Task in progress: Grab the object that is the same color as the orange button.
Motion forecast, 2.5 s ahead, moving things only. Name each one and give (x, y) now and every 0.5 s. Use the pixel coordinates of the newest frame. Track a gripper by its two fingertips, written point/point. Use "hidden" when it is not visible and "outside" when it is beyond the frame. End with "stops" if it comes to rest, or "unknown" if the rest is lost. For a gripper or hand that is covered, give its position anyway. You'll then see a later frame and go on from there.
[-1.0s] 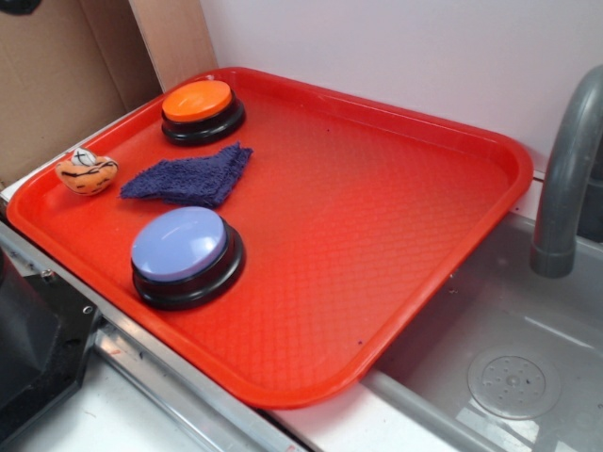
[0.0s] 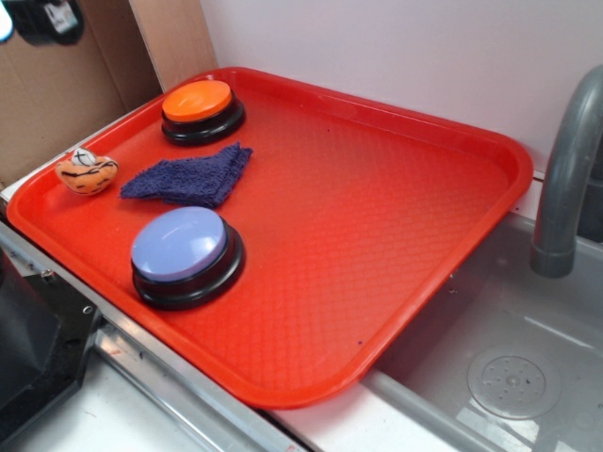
robot's right gripper: (7, 43)/(64, 44) (19, 99)/(88, 88) (27, 139)/(93, 118) (44, 176)/(107, 155) (61, 181)/(104, 164) (70, 183)/(103, 168)

